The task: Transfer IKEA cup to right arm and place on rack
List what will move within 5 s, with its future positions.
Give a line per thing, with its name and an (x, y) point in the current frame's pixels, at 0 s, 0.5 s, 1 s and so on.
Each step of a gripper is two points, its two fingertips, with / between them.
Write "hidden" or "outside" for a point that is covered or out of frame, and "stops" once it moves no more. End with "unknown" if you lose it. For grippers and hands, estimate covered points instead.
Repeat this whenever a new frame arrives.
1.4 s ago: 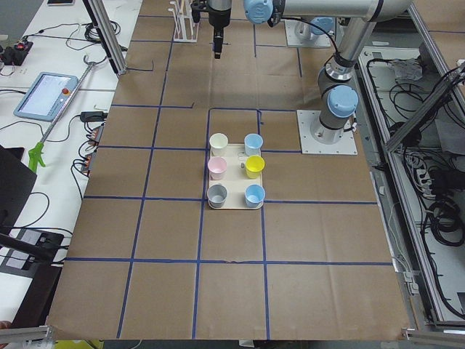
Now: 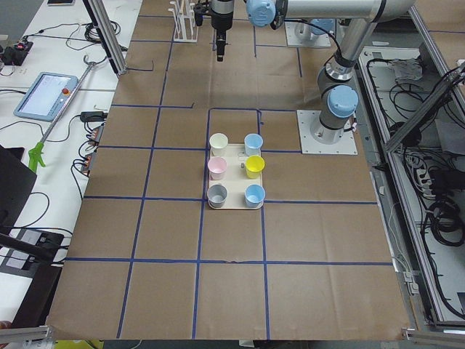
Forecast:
cream plastic cup: (219, 144) (219, 144) (219, 144) (219, 144) (219, 144) (219, 144) (219, 145) (217, 144) (214, 141) (207, 127) (199, 110)
robot's left gripper: (220, 62)/(220, 47) (221, 72)/(221, 57) (219, 101)/(219, 84) (220, 120)/(221, 104) (225, 135)/(226, 119) (224, 142)/(224, 126) (222, 145)/(222, 129) (221, 142)/(221, 135) (215, 134)/(215, 134) (209, 120)/(209, 119) (200, 102)/(200, 102)
robot's right gripper: outside outside outside outside outside outside outside outside/(209, 3) outside/(206, 10) outside/(207, 13) (196, 2)/(206, 17)

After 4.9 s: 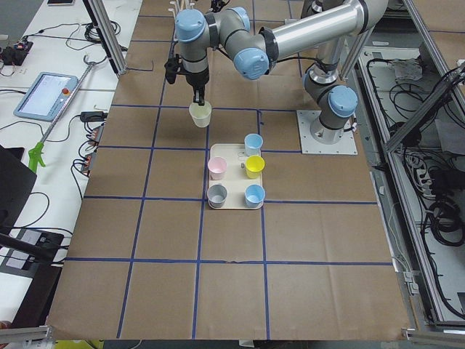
cream plastic cup: (201, 113) (192, 92) (183, 70) (176, 50) (183, 43) (190, 37) (196, 31) (197, 28) (198, 25) stops
robot's left gripper: (202, 105)/(202, 104) (187, 84)/(187, 83) (176, 60)/(176, 60) (186, 46)/(186, 46) (197, 44)/(197, 44) (202, 39)/(202, 39) (206, 29)/(207, 28) (208, 23)/(208, 22) stops

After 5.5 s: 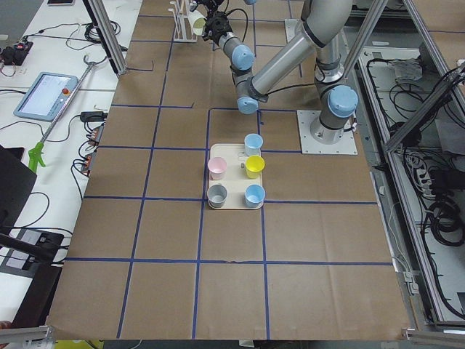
cream plastic cup: (198, 23) (198, 23) (198, 23) (198, 23) (198, 23) (198, 23) (198, 22) (198, 22) (194, 20) (185, 13) (176, 7)
robot's left gripper: (206, 20)/(207, 20) (206, 20)/(206, 20) (206, 20)/(206, 20) (206, 20)/(206, 20) (206, 20)/(206, 20) (206, 20)/(207, 19) (202, 22)/(206, 18) (192, 27)/(205, 15) (189, 42)/(206, 29) (180, 50)/(196, 35) (151, 53)/(163, 32)
robot's right gripper: (192, 13)/(203, 28) (190, 15)/(201, 30) (190, 18)/(201, 32) (190, 19)/(200, 32) (189, 19)/(199, 31) (189, 20)/(198, 31) (189, 20)/(198, 30) (189, 20)/(197, 30) (185, 16)/(193, 27) (174, 7)/(180, 16) outside

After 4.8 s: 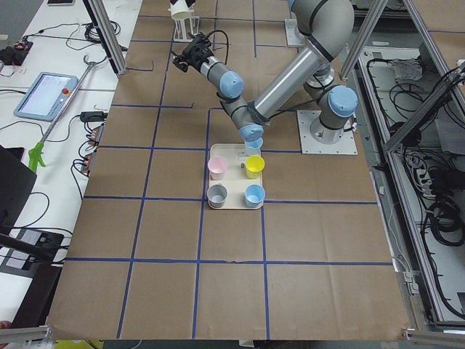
cream plastic cup: (179, 9) (171, 5) (163, 2) (160, 1) (165, 3) (169, 5) (171, 14) stops
light blue plastic cup: (253, 144) (253, 144) (253, 144) (253, 144) (253, 144) (253, 144) (253, 144) (253, 144) (253, 144) (253, 145) (244, 139)
robot's left gripper: (162, 53)/(176, 35) (140, 53)/(148, 31) (152, 69)/(152, 49) (191, 89)/(190, 73) (223, 106)/(222, 91) (250, 121)/(248, 105) (255, 128)/(254, 111) (252, 138)/(252, 122) (254, 145)/(253, 130) (253, 142)/(252, 135) (247, 136)/(247, 135)
robot's right gripper: (168, 1)/(171, 5) outside outside outside (160, 2)/outside (164, 7)/(164, 1) (166, 9)/(166, 1) (164, 6)/outside (164, 1)/outside (167, 1)/(168, 3) (170, 0)/(178, 12)

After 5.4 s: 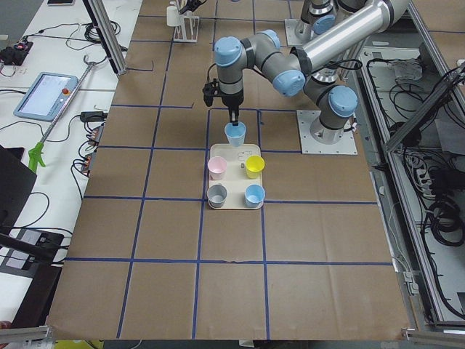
light blue plastic cup: (235, 134) (208, 113) (180, 92) (171, 68) (165, 48) (164, 47) (169, 43) (178, 38) (187, 32) (191, 29) (190, 28)
robot's left gripper: (236, 126)/(236, 125) (212, 110)/(212, 110) (184, 86)/(184, 85) (172, 61)/(172, 61) (177, 40)/(177, 40) (182, 43)/(182, 43) (165, 41)/(165, 40) (181, 41)/(182, 41) (199, 32)/(199, 32) (201, 27)/(201, 26) (199, 25)/(199, 25)
robot's right gripper: outside/(181, 13) outside/(183, 15) outside/(183, 14) outside/(184, 15) (178, 0)/(187, 17) (182, 5)/(192, 22) (182, 4)/(192, 22) (181, 5)/(192, 23) (181, 5)/(191, 22) (181, 5)/(191, 23) (181, 11)/(192, 28)

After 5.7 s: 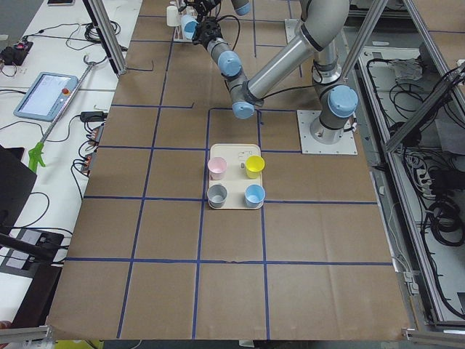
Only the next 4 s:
robot's left gripper: (199, 25)/(199, 25) (199, 25)/(199, 25) (199, 25)/(199, 25) (199, 25)/(199, 25) (199, 25)/(199, 25) (199, 24)/(199, 24) (198, 24)/(200, 23) (191, 28)/(204, 20) (185, 36)/(203, 25)
robot's right gripper: (180, 13)/(191, 30) (180, 15)/(191, 32) (181, 17)/(192, 34) (181, 18)/(192, 35) (181, 20)/(192, 36) stops

